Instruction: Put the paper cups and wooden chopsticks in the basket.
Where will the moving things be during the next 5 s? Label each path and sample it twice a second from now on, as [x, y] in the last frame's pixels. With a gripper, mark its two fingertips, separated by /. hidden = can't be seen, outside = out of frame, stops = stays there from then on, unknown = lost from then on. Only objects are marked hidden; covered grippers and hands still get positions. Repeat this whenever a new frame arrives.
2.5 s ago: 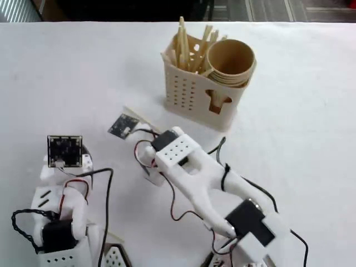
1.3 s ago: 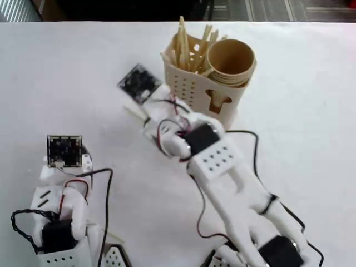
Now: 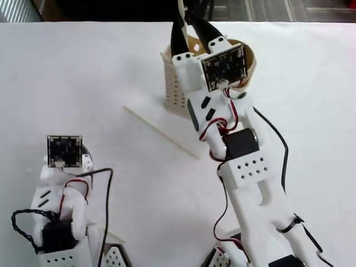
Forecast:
wooden chopstick: [183, 21] [185, 56] [185, 57] [186, 57] [186, 57] [186, 57] [186, 57] stops
wooden chopstick: [82, 215] [82, 215] [82, 215] [82, 215] [82, 215] [82, 215] [81, 215] [75, 206] [71, 181] [87, 139] [110, 76]
left gripper: [77, 147]/[82, 146] [77, 147]/[82, 146] [62, 147]/[69, 145] [49, 151]/[59, 149] [45, 175]/[58, 172] [40, 199]/[57, 194] [44, 201]/[59, 195] [50, 188]/[60, 183] [57, 156]/[64, 153] [72, 113]/[78, 111] [99, 60]/[106, 58]
right gripper: [178, 15]/[187, 13] [176, 33]/[183, 30] [179, 93]/[185, 90] [181, 141]/[188, 138] [182, 143]/[189, 140] [184, 145]/[190, 142] [184, 145]/[190, 142] [184, 145]/[190, 142] [184, 145]/[190, 142] [182, 148]/[188, 145] [177, 157]/[183, 153]

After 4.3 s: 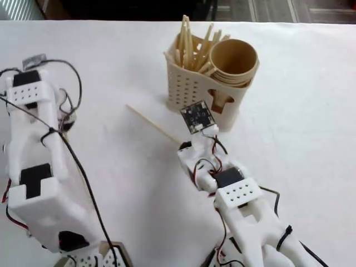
wooden chopstick: [77, 165] [101, 101] [125, 38] [175, 7] [188, 43] [187, 56] stops
left gripper: [61, 135]/[67, 132] [88, 81]/[95, 79] [116, 28]/[123, 26] [169, 3]/[176, 2] [185, 14]/[195, 13] [157, 22]/[172, 19] [122, 61]/[135, 59] [87, 100]/[99, 98] [71, 121]/[82, 120] [68, 132]/[78, 131] [66, 143]/[73, 141]
right gripper: [184, 145]/[190, 142] [179, 153]/[185, 150] [174, 162]/[180, 158] [172, 165]/[178, 161] [172, 165]/[178, 161] [172, 165]/[178, 161] [172, 165]/[178, 161] [172, 165]/[178, 161] [164, 157]/[171, 151] [151, 143]/[161, 135] [138, 129]/[150, 119]

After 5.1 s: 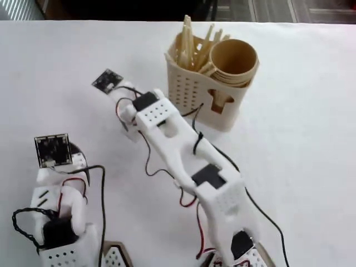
wooden chopstick: [164, 132] [164, 132] [165, 131] hidden [153, 117] hidden hidden hidden hidden hidden [204, 60]
left gripper: [65, 145]/[72, 143] [65, 145]/[72, 143] [65, 145]/[72, 143] [65, 145]/[72, 143] [65, 144]/[72, 143] [65, 143]/[72, 142] [64, 142]/[71, 141] [64, 142]/[71, 141] [65, 144]/[72, 142] [66, 145]/[73, 144] [73, 149]/[80, 148]
right gripper: [136, 126]/[147, 116] [143, 122]/[153, 114] [142, 119]/[148, 114] [136, 109]/[141, 105] [145, 85]/[152, 81] [170, 53]/[181, 52] [195, 22]/[210, 22] [210, 21]/[226, 23] [211, 67]/[223, 68] [212, 114]/[221, 114] [213, 149]/[220, 149]

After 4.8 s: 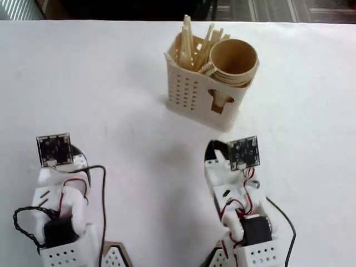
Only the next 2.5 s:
left gripper: [66, 146]/[73, 145] [82, 153]/[89, 152] [99, 160]/[105, 160] [102, 168]/[108, 168] [102, 177]/[108, 177] [102, 186]/[108, 186]
right gripper: [212, 141]/[219, 141] [215, 162]/[222, 161] [218, 182]/[225, 181] [219, 186]/[225, 185] stops

